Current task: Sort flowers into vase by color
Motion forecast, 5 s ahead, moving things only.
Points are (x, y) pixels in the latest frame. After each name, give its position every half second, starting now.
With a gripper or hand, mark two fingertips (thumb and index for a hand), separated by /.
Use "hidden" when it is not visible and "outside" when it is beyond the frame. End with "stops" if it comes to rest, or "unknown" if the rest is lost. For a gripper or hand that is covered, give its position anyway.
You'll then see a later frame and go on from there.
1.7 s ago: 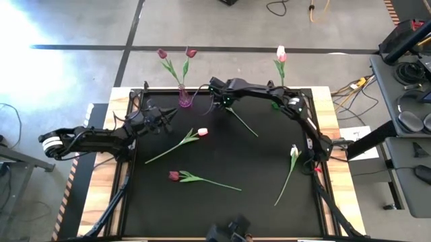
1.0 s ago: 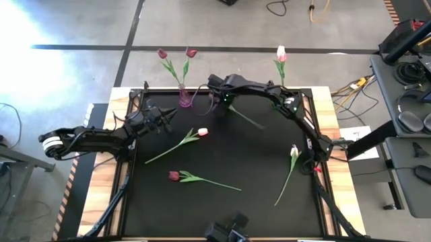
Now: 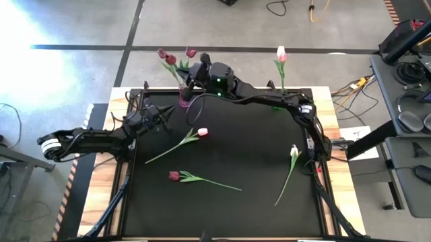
dark red tulip: (182, 73) (182, 64) (182, 63) (182, 64) (183, 68) (185, 75) stops
left gripper: (174, 105)/(175, 107) (174, 105)/(175, 107) (174, 105)/(175, 107) (174, 105)/(175, 107) (174, 105)/(175, 107) (174, 105)/(175, 107) (174, 105)/(175, 107) (178, 106)/(178, 108) (181, 118)/(181, 120) (187, 120)/(187, 122) (192, 118)/(192, 120)
right gripper: (181, 73)/(182, 71) (181, 60)/(182, 58) (180, 58)/(181, 56) (179, 58)/(181, 56) (181, 65)/(183, 62) (185, 77)/(189, 67) (189, 81)/(192, 71) (200, 84)/(201, 75) (221, 107)/(224, 98) (250, 130)/(252, 121) (274, 147)/(275, 137)
human hand: outside (193, 240)/(185, 233) (196, 237)/(183, 229) (199, 233)/(182, 225) (200, 231)/(188, 223) (203, 231)/(193, 227) (213, 233)/(203, 233) outside outside outside outside

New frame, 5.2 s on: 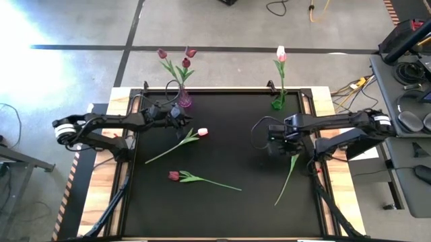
pale pink tulip: (290, 168) (290, 168) (290, 168) (290, 168) (289, 162) (271, 123) (263, 92) (281, 80) (292, 75) (291, 74) (295, 72)
left gripper: (193, 118)/(193, 120) (194, 118)/(194, 120) (193, 119)/(193, 121) (193, 120)/(193, 122) (193, 120)/(193, 122) (192, 119)/(192, 121) (190, 116)/(190, 118) (185, 111)/(185, 113) stops
right gripper: (281, 152)/(281, 143) (284, 163)/(295, 159) (287, 165)/(294, 163) (289, 166)/(293, 166) (288, 161)/(291, 161) (271, 127)/(274, 126) (264, 92)/(266, 90) (280, 76)/(282, 75) (292, 72)/(294, 71) (292, 69)/(294, 69) (296, 67)/(298, 67)

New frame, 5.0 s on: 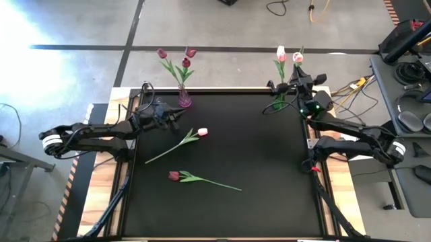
pale pink tulip: (295, 72) (294, 71) (293, 71) (290, 73) (287, 75) (283, 75) stops
left gripper: (186, 110)/(186, 112) (186, 110)/(186, 112) (186, 110)/(186, 112) (186, 110)/(186, 112) (186, 110)/(186, 112) (186, 110)/(186, 112) (186, 111)/(186, 113) (188, 118)/(188, 120) (190, 122)/(190, 124) stops
right gripper: (296, 67)/(298, 67) (294, 67)/(296, 67) (293, 67)/(295, 67) (292, 70)/(295, 69) (291, 73)/(294, 71) (286, 77)/(293, 74) (284, 81)/(292, 77) (279, 92)/(287, 87) (257, 119)/(263, 113) (222, 153)/(227, 144) (198, 174)/(201, 164)

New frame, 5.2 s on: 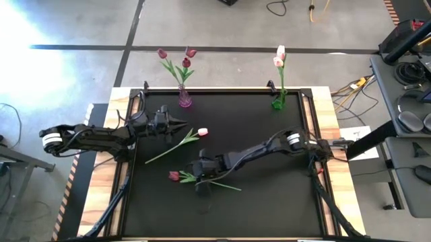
dark red tulip: (197, 179) (195, 181) (196, 151) (197, 122) (195, 95) (184, 78) (173, 69) (171, 64) (171, 65) (171, 69) (171, 71)
left gripper: (188, 122)/(188, 124) (188, 121)/(188, 123) (184, 115)/(184, 117) (180, 110)/(180, 112) (177, 107)/(178, 109) (179, 109)/(180, 111) stops
right gripper: (191, 179)/(193, 169) (191, 181)/(191, 178) (194, 151)/(194, 148) (197, 121)/(197, 119) (195, 94)/(196, 92) (183, 76)/(185, 74) (172, 65)/(174, 63) (171, 59)/(173, 57) (171, 60)/(173, 58) (173, 68)/(175, 64) (174, 76)/(179, 70)
human hand: outside outside outside outside outside outside outside (185, 226)/(170, 224) (187, 229)/(173, 221) (187, 235)/(175, 222) (186, 236)/(176, 223)

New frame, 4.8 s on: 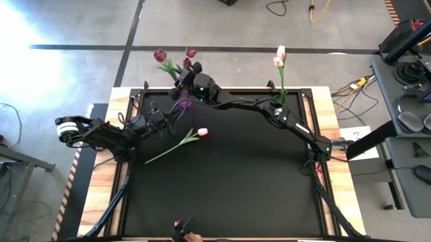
pale pink tulip: (183, 142) (183, 142) (183, 142) (183, 142) (183, 142) (183, 142) (183, 142) (186, 140) (204, 125) (216, 122) (228, 119)
left gripper: (181, 110)/(181, 112) (181, 111)/(181, 113) (181, 112)/(181, 114) (185, 114)/(185, 116) (187, 118)/(187, 122) (183, 127)/(184, 134) (181, 135)/(182, 144) (185, 139)/(185, 141) (201, 127)/(202, 129) (213, 122)/(213, 125) (224, 119)/(224, 122)
right gripper: (174, 73)/(178, 67) (174, 81)/(181, 72) (172, 93)/(178, 85) (188, 111)/(190, 106) (204, 123)/(204, 121) (218, 123)/(218, 121) (230, 124)/(230, 122) (230, 124)/(230, 122) (229, 124)/(229, 121) (226, 125)/(227, 118) (223, 125)/(226, 116)

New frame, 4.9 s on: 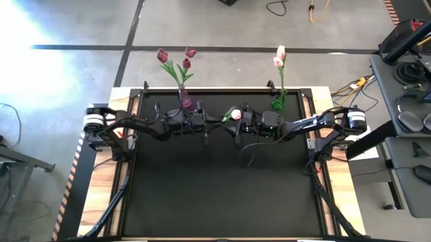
pale pink tulip: (227, 119) (231, 120) (269, 97) (294, 82) (297, 78) (296, 76) (290, 73) (287, 72) (290, 71) (289, 73) (292, 75)
left gripper: (224, 119)/(224, 122) (226, 118)/(225, 123) (209, 123)/(211, 133) stops
right gripper: (223, 126)/(226, 116) (227, 122)/(227, 120) (269, 101)/(270, 99) (293, 84)/(296, 82) (296, 80)/(298, 78) (295, 77)/(297, 76) (290, 74)/(292, 73) (287, 72)/(289, 71) (289, 70)/(292, 69) (286, 73)/(293, 69) (286, 73)/(294, 69)

